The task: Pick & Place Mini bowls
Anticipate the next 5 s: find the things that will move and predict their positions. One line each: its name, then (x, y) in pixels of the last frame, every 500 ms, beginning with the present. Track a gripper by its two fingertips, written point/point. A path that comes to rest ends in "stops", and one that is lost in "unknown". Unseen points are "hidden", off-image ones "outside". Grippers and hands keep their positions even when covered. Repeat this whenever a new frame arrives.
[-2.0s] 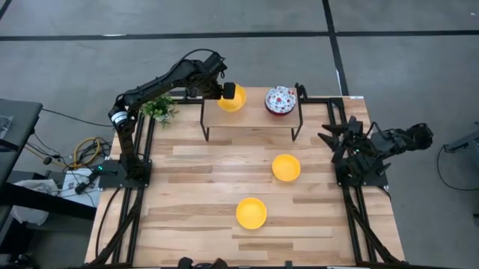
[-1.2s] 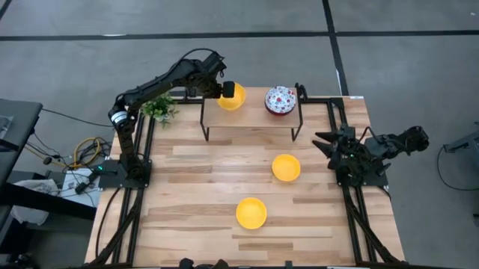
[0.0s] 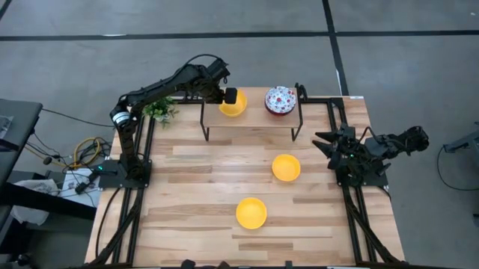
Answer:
yellow mini bowl: (251, 213) (251, 213) (251, 213) (251, 213) (251, 213) (251, 213) (251, 213) (247, 209) (242, 204) (237, 161) (232, 107)
robot's left gripper: (221, 102)/(221, 102) (219, 102)/(223, 102) (218, 96)/(222, 96) (228, 163)/(231, 166) (232, 191)/(237, 197) (235, 199)/(242, 207) (236, 199)/(243, 206) (236, 205)/(241, 209) (238, 203)/(238, 203) (219, 145)/(219, 145) (214, 88)/(214, 88)

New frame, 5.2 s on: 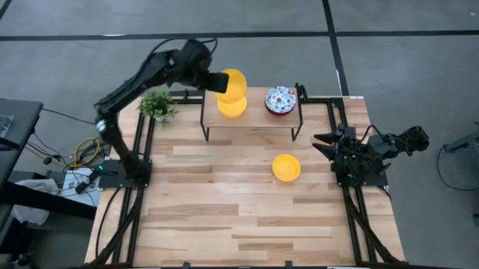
yellow mini bowl: (231, 86) (228, 86) (229, 93) (230, 96) (230, 99) (231, 101) stops
robot's left gripper: (219, 85)/(219, 85) (217, 86)/(217, 86) (218, 92)/(218, 92) (220, 94)/(220, 94) (218, 98)/(218, 98) (219, 97)/(220, 97) (220, 95)/(223, 96) (220, 86)/(225, 87) (221, 113)/(225, 117) (215, 125)/(218, 130) (211, 140)/(211, 144)
robot's right gripper: (313, 144)/(314, 137) (313, 144)/(314, 136) (313, 143)/(314, 136) (313, 143)/(314, 136) (313, 143)/(314, 136) (313, 143)/(314, 136) (313, 143)/(314, 136) (313, 144)/(314, 136) (315, 140)/(315, 134) (321, 133)/(320, 127) (314, 137)/(313, 130)

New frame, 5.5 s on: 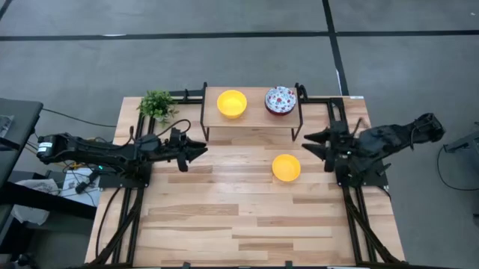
yellow mini bowl: (286, 167) (286, 167) (286, 167) (286, 167) (286, 167) (286, 167) (286, 167) (285, 166) (272, 158) (266, 133) (260, 109)
robot's left gripper: (208, 145)/(208, 149) (208, 149)/(208, 153) (207, 149)/(207, 153) (208, 150)/(207, 155) (208, 150)/(207, 155) (208, 150)/(207, 155) (208, 150)/(207, 155) (208, 150)/(207, 155) (208, 145)/(207, 150) (208, 128)/(208, 139) (218, 111)/(221, 124)
robot's right gripper: (303, 144)/(304, 137) (301, 171)/(306, 166) (300, 172)/(309, 172) (298, 167)/(306, 168) (294, 164)/(301, 165) (297, 164)/(300, 164) (296, 164)/(300, 165) (297, 166)/(297, 166) (281, 156)/(281, 156) (274, 128)/(274, 128) (277, 97)/(277, 97)

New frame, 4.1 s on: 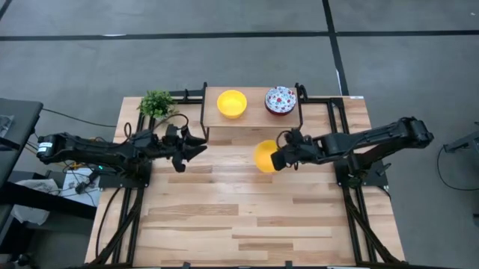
yellow mini bowl: (269, 156) (265, 127) (258, 109) (245, 106) (233, 103) (226, 101) (225, 102) (224, 105) (223, 106) (222, 105) (227, 105)
robot's left gripper: (208, 142)/(207, 148) (210, 124)/(210, 136) (219, 109)/(224, 122) (218, 100)/(226, 111) (212, 99)/(221, 109) (211, 100)/(217, 106) (211, 101)/(216, 105) (213, 102)/(214, 103) (214, 102)/(214, 103) (211, 98)/(211, 98) (216, 97)/(216, 97)
robot's right gripper: (278, 151)/(278, 151) (274, 121)/(274, 121) (277, 94)/(277, 94) (253, 93)/(253, 93) (236, 94)/(236, 94) (237, 92)/(237, 92) (236, 93)/(236, 93) (234, 97)/(234, 97) (233, 99)/(234, 99) (232, 104)/(236, 99) (254, 96)/(259, 91)

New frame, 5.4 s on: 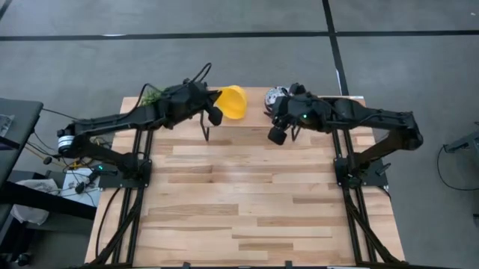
robot's right gripper: (264, 112)/(267, 107) (275, 119)/(276, 114) (294, 126)/(295, 121) (298, 129)/(298, 124) stops

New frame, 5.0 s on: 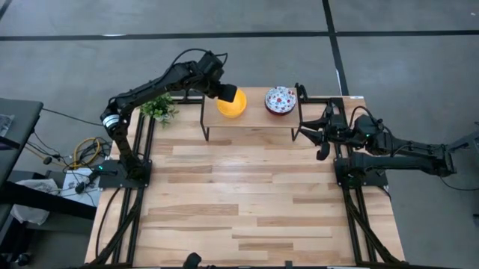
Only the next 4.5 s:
robot's left gripper: (225, 95)/(228, 96) (223, 98)/(227, 99) (223, 87)/(226, 89) (206, 103)/(206, 104) (189, 124)/(190, 125) (178, 136)/(178, 138) (183, 147)/(182, 149) stops
robot's right gripper: (299, 129)/(299, 124) (299, 129)/(299, 124) (299, 128)/(299, 123) (313, 115)/(315, 111) (309, 133)/(310, 129) (305, 140)/(306, 136) (306, 143)/(307, 140) (301, 148)/(302, 145) stops

